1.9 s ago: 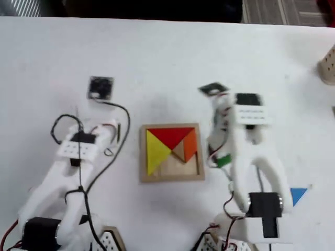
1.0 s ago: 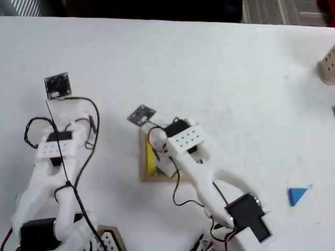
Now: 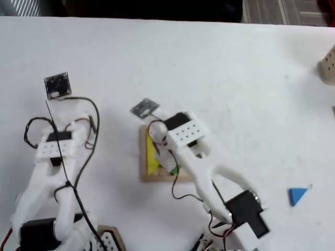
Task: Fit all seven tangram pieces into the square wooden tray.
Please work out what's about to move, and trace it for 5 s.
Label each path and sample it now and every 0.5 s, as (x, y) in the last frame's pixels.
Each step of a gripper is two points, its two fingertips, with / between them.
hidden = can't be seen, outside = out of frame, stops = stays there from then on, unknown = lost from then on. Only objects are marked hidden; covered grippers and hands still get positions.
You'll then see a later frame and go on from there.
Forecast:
left gripper: (83, 141)/(75, 143) (83, 141)/(76, 143) (84, 141)/(76, 143) (86, 142)/(79, 143) (89, 142)/(81, 143) stops
right gripper: (166, 170)/(181, 158) (168, 169)/(182, 157) (172, 165)/(185, 154) (249, 162)/(263, 164) (271, 175)/(285, 184) (286, 184)/(299, 198) (289, 188)/(301, 199) (293, 187)/(302, 197) (282, 174)/(293, 182) (238, 155)/(250, 156) (188, 148)/(200, 144)

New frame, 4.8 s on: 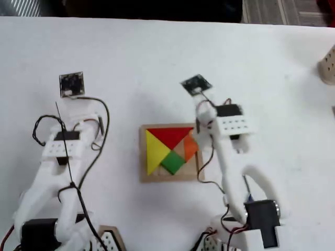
small blue triangle piece: hidden hidden (169, 143) (169, 143) hidden hidden hidden (170, 144) hidden hidden (164, 164)
left gripper: (91, 142)/(83, 143) (91, 142)/(83, 143) (95, 142)/(88, 143) (120, 146)/(112, 146) (152, 148)/(144, 147) (170, 148)/(160, 145) (176, 147)/(164, 143) (174, 145)/(164, 142) (171, 151)/(162, 145) (168, 157)/(159, 151) (165, 164)/(157, 157)
right gripper: (201, 149)/(213, 144) (169, 147)/(182, 143) (164, 140)/(178, 137) (206, 148)/(221, 147) (246, 174)/(260, 176) (256, 187)/(270, 190) stops

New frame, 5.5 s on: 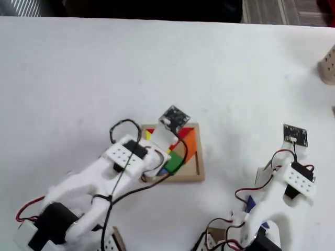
purple triangle piece: (254, 213) (254, 213) (254, 213) (254, 213) (254, 213) (254, 213) (254, 213) (254, 213) (254, 213) (255, 211) (260, 202)
left gripper: (160, 169)/(151, 163) (151, 168)/(142, 162) (157, 173)/(148, 166) (160, 174)/(151, 168) (163, 175)/(154, 169) (162, 174)/(153, 168) (157, 173)/(148, 166) (152, 171)/(143, 165) (149, 170)/(140, 164) stops
right gripper: (258, 188)/(272, 191) (258, 188)/(272, 191) (258, 188)/(272, 191) (258, 188)/(272, 191) (258, 188)/(272, 191) (258, 190)/(272, 192) (260, 194)/(273, 194) (261, 198)/(275, 196) (262, 204)/(274, 199) (260, 211)/(270, 202) (259, 211)/(269, 200)

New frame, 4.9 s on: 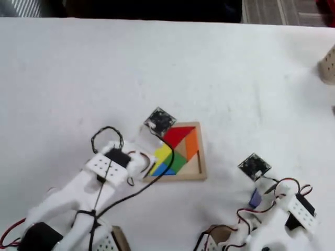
purple triangle piece: (260, 204) (261, 197) (247, 193) (244, 192) (245, 192) (249, 193) (249, 193) (249, 193) (248, 194) (254, 191) hidden
right gripper: (259, 212)/(269, 201) (261, 204)/(272, 196) (254, 203)/(267, 198) (249, 192)/(262, 188) (247, 185)/(261, 184) (257, 185)/(269, 183) (255, 189)/(261, 178) (252, 196)/(254, 180) (251, 201)/(254, 186) (255, 199)/(261, 186) (269, 186)/(280, 179)

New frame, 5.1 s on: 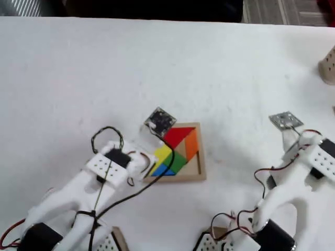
purple triangle piece: hidden (237, 154) (205, 151) (180, 148) (179, 147) (179, 147) hidden hidden hidden (187, 167) (193, 167)
left gripper: (149, 170)/(140, 164) (138, 162)/(128, 157) (128, 155)/(118, 152) (121, 149)/(111, 148) (141, 150)/(130, 149) (171, 150)/(160, 148) (185, 158)/(174, 154) (187, 172)/(177, 166) (189, 182)/(180, 174) (187, 177)/(178, 170) (186, 173)/(178, 166)
right gripper: (273, 184)/(284, 177) (228, 155)/(242, 152) (196, 150)/(211, 148) (170, 146)/(186, 144) (207, 147)/(224, 148) (238, 154)/(254, 158) (241, 157)/(258, 161) stops

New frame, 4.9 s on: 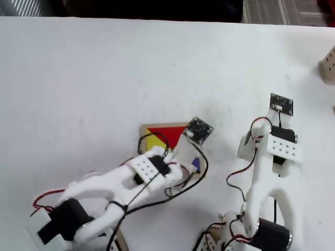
purple triangle piece: (193, 167) hidden hidden hidden hidden hidden hidden (208, 158) stops
left gripper: (185, 174)/(177, 167) (189, 170)/(180, 164) (192, 166)/(183, 160) (196, 165)/(187, 159) (201, 166)/(192, 159) (201, 166)/(192, 160) (201, 167)/(192, 161) (201, 168)/(192, 161) (196, 166)/(187, 161) (191, 165)/(182, 160) (185, 163)/(176, 159)

